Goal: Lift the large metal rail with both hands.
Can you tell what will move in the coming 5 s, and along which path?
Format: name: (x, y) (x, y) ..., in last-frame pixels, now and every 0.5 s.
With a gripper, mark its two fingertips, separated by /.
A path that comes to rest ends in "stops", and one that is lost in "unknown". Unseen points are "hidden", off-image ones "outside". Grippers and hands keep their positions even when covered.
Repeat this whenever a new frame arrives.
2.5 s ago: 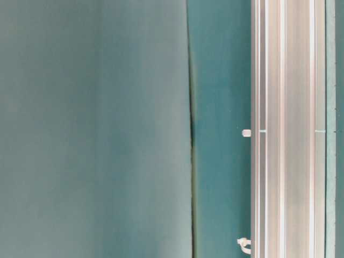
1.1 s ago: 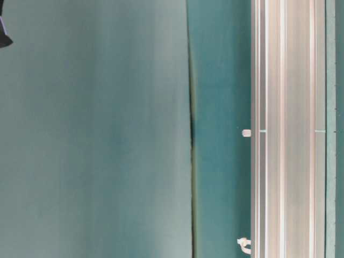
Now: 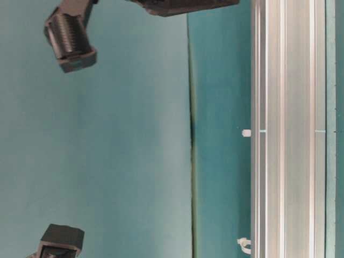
large aluminium rail: (288, 131) (288, 131) (288, 131) (288, 131) (285, 130) (212, 123) (95, 119) (32, 114) hidden hidden (63, 128)
right gripper: (239, 2)/(234, 0) (256, 1)/(250, 0) (273, 1)/(266, 0) (288, 0)/(279, 0) (284, 0)/(276, 0) outside outside outside outside outside outside

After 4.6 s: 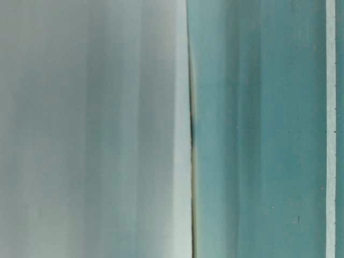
large aluminium rail: hidden (64, 128) (133, 130) (202, 132) (268, 133) (282, 134) (287, 133) stops
right gripper: outside outside outside outside (267, 1)/(259, 1) (281, 2)/(273, 2) (285, 1)/(277, 1) (285, 1)/(277, 1) outside outside outside

